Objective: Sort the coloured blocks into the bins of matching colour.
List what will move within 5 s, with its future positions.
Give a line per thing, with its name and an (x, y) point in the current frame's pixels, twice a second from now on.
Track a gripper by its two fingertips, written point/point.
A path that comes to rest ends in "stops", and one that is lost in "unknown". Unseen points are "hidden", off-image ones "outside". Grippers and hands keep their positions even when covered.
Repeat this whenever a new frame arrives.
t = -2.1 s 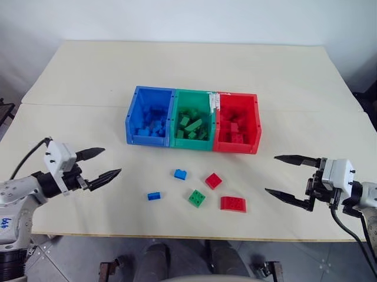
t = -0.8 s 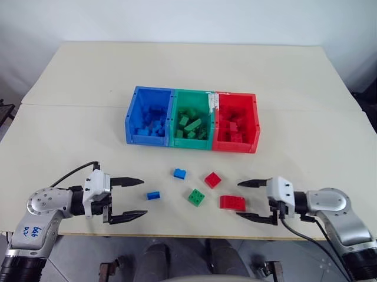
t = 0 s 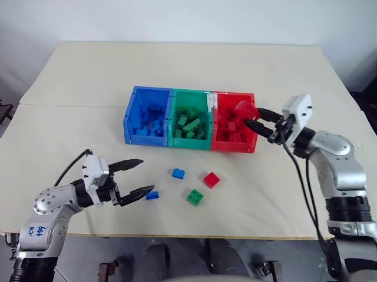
long curved red block: (247, 112) (238, 121) (235, 122) (232, 121) (232, 121) (232, 121) (236, 124) stops
square red block: (213, 180) (213, 180) (213, 180) (213, 180) (213, 169) (227, 125) (237, 112) (237, 115) stops
square green block: (197, 198) (197, 198) (197, 198) (197, 198) (197, 198) (197, 198) (197, 198) (197, 198) (197, 198) (197, 197) (200, 164)
left gripper: (144, 161)/(155, 186) (152, 156)/(161, 185) (153, 164)/(159, 194) (144, 170)/(151, 199) (142, 170)/(150, 199) (146, 160)/(157, 187) (152, 153)/(162, 180) (150, 157)/(158, 185) (144, 164)/(150, 192) (147, 168)/(151, 197) (143, 164)/(151, 192)
right gripper: (254, 109)/(244, 120) (266, 132)/(252, 155) (254, 159)/(249, 185) (217, 164)/(221, 190) (211, 160)/(213, 179) (231, 120)/(225, 133) (254, 114)/(243, 136) (245, 139)/(236, 167) (221, 165)/(217, 195) (195, 183)/(192, 209) (201, 156)/(195, 173)

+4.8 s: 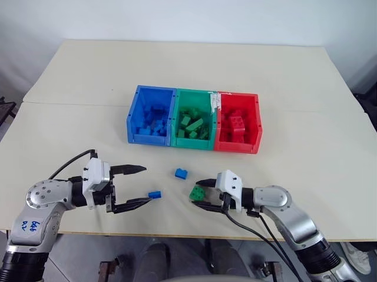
square green block: (197, 194) (202, 130) (200, 127) stops
blue studded block: (180, 174) (180, 174) (180, 174) (180, 174) (180, 174) (180, 174) (181, 173) (169, 124) (157, 105) (155, 113) (155, 113)
left gripper: (147, 169)/(152, 199) (139, 159)/(150, 185) (134, 160)/(148, 184) (130, 158)/(143, 181) (139, 154)/(148, 179) (167, 156)/(171, 182) (188, 164)/(189, 180) (175, 118)/(179, 125) (155, 95)/(166, 108) (112, 124)/(127, 143) (77, 160)/(95, 179)
right gripper: (196, 183)/(191, 202) (207, 126)/(199, 139) (207, 110)/(197, 132) (250, 135)/(241, 162) (271, 161)/(265, 191) (272, 169)/(266, 199) (268, 167)/(261, 197) (266, 163)/(257, 193) (263, 161)/(255, 190) (256, 150)/(247, 179) (248, 142)/(240, 173)

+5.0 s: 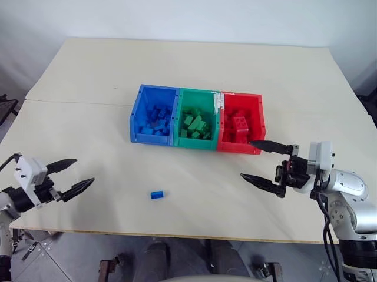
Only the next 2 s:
narrow blue block: (154, 196) (154, 196) (154, 196) (155, 175) (156, 113)
left gripper: (77, 160)/(95, 179) (138, 166)/(143, 194) (165, 177)/(169, 200) (163, 170)/(165, 177) (160, 108)/(165, 114)
right gripper: (248, 142)/(240, 173) (269, 167)/(266, 199) (266, 174)/(263, 208) (262, 162)/(256, 195) (256, 132)/(243, 162)

